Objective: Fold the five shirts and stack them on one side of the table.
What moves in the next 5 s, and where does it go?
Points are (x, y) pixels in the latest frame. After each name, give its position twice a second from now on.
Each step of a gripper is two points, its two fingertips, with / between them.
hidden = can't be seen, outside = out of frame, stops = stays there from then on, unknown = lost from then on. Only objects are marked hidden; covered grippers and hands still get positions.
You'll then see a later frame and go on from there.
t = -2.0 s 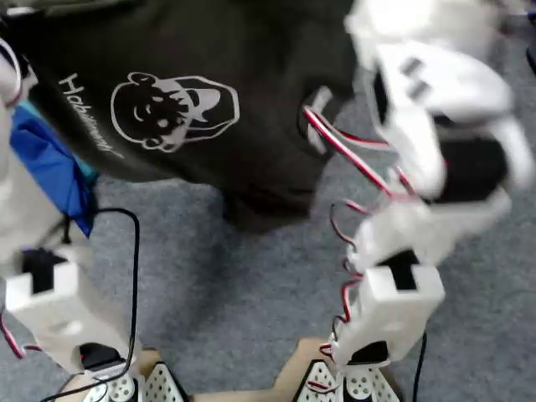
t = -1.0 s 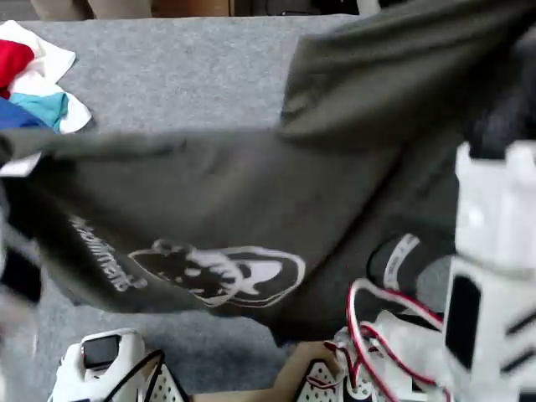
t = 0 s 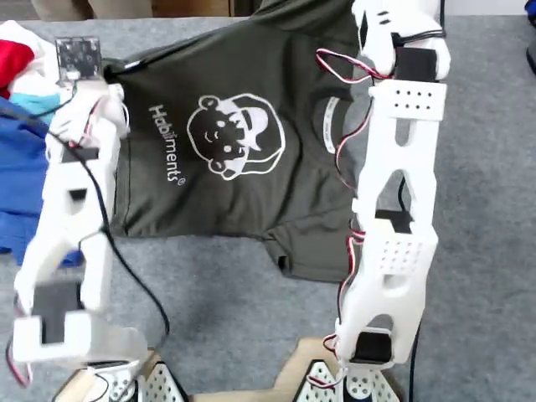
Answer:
dark olive printed T-shirt: (243, 141) (239, 160) (235, 176) (235, 176) (235, 176) (235, 176) (237, 178) stops
left gripper: (110, 80)/(102, 80) (120, 100)/(102, 106) (129, 120)/(103, 129) (130, 133)/(107, 140) (130, 133)/(107, 140) (130, 133)/(107, 140) (130, 133)/(107, 140) (131, 139)/(109, 145) (131, 152)/(111, 156) (128, 158)/(111, 161) (117, 165)/(105, 167)
right gripper: (363, 21)/(371, 21) (322, 47)/(338, 46) (278, 76)/(300, 73) (231, 110)/(252, 104) (228, 129)/(245, 124) (244, 125)/(253, 122) (271, 127)/(279, 126) (292, 134)/(304, 132) (292, 122)/(310, 119) (283, 112)/(306, 110) (281, 123)/(303, 122)

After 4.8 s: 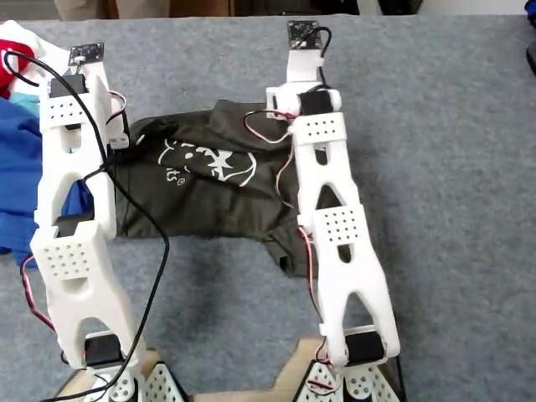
dark olive printed T-shirt: (239, 180) (236, 182) (236, 182) (236, 183) (236, 183) (236, 183) (236, 183) (236, 180) (235, 178) (234, 176) (236, 154)
left gripper: (126, 161)/(111, 163) (103, 171)/(95, 173) (103, 172)/(95, 174) (103, 173)/(95, 175) (103, 173)/(95, 175) (103, 173)/(95, 175) (103, 173)/(95, 175) (100, 160)/(92, 162) (97, 147)/(89, 149) (94, 133)/(86, 136) (95, 95)/(87, 97)
right gripper: (279, 122)/(301, 121) (283, 125)/(305, 123) (278, 133)/(300, 127) (276, 138)/(296, 130) (276, 138)/(296, 130) (276, 137)/(293, 131) (286, 131)/(295, 128) (291, 121)/(300, 118) (296, 111)/(305, 109) (301, 100)/(310, 99) (337, 38)/(346, 37)

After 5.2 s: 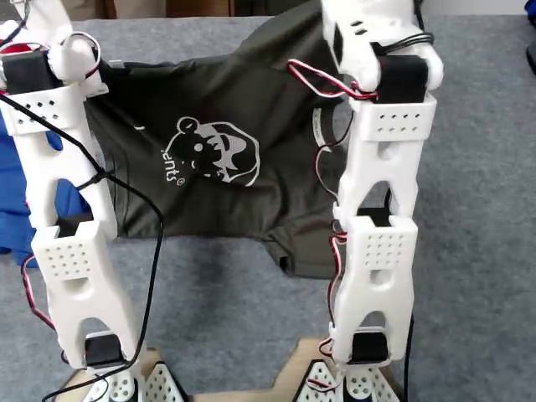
dark olive printed T-shirt: (237, 146) (243, 159) (251, 188) (253, 193) (252, 197) (250, 200) (250, 203) (250, 203) (250, 203) (250, 198) (250, 189)
left gripper: (95, 80)/(88, 82) (116, 116)/(108, 119) (123, 159)/(116, 161) (134, 188)/(127, 189) (137, 200)/(129, 201) (138, 208)/(128, 209) (146, 209)/(122, 211) (138, 178)/(111, 184) (153, 178)/(126, 183) (157, 182)/(137, 184) (150, 176)/(134, 178)
right gripper: (352, 13)/(361, 12) (348, 50)/(357, 50) (342, 95)/(350, 94) (345, 145)/(353, 142) (349, 191)/(358, 187) (355, 236)/(363, 232) (351, 250)/(368, 240) (334, 209)/(352, 197) (301, 187)/(318, 175) (299, 174)/(312, 164) (315, 163)/(327, 154)

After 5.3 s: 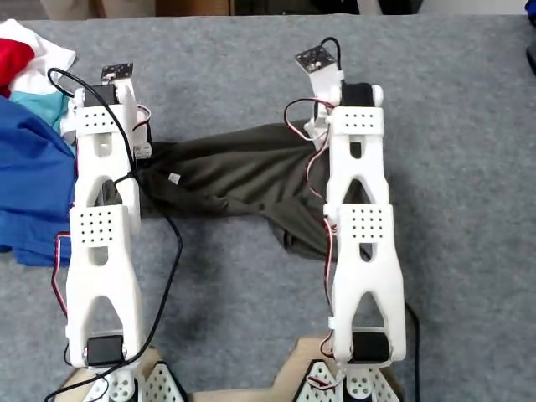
left gripper: (147, 170)/(130, 172) (145, 145)/(117, 150) (160, 171)/(131, 175) (154, 196)/(128, 199) (141, 224)/(124, 224) (130, 173)/(106, 178) (140, 165)/(118, 171) (146, 153)/(126, 161) (139, 139)/(120, 146) (138, 136)/(120, 143) (135, 128)/(117, 135)

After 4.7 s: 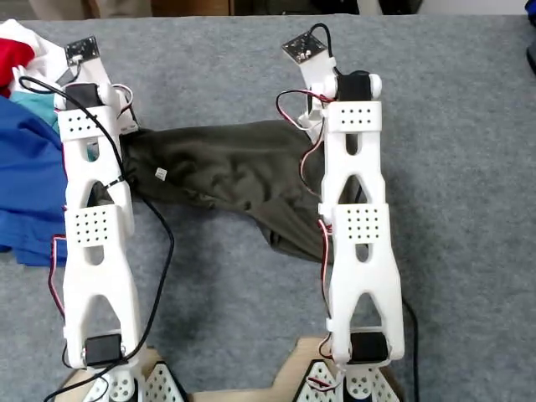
left gripper: (138, 135)/(120, 142) (133, 123)/(115, 131) (127, 111)/(110, 119) (138, 118)/(117, 124) (156, 149)/(128, 154) (146, 149)/(119, 159) (145, 156)/(123, 166) (145, 162)/(126, 173) (144, 164)/(128, 174) (143, 166)/(130, 174) (140, 168)/(130, 174)

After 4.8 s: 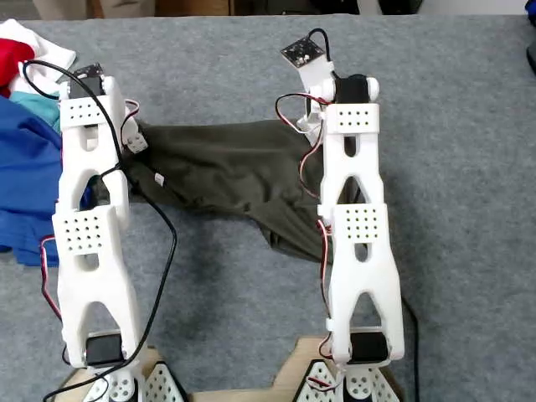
left gripper: (142, 168)/(131, 174) (137, 169)/(128, 174) (136, 169)/(128, 173) (135, 167)/(126, 171) (124, 165)/(116, 169) (131, 154)/(115, 164) (136, 146)/(116, 160) (138, 151)/(120, 164) (140, 163)/(124, 173) (136, 166)/(122, 174) (130, 165)/(118, 172)

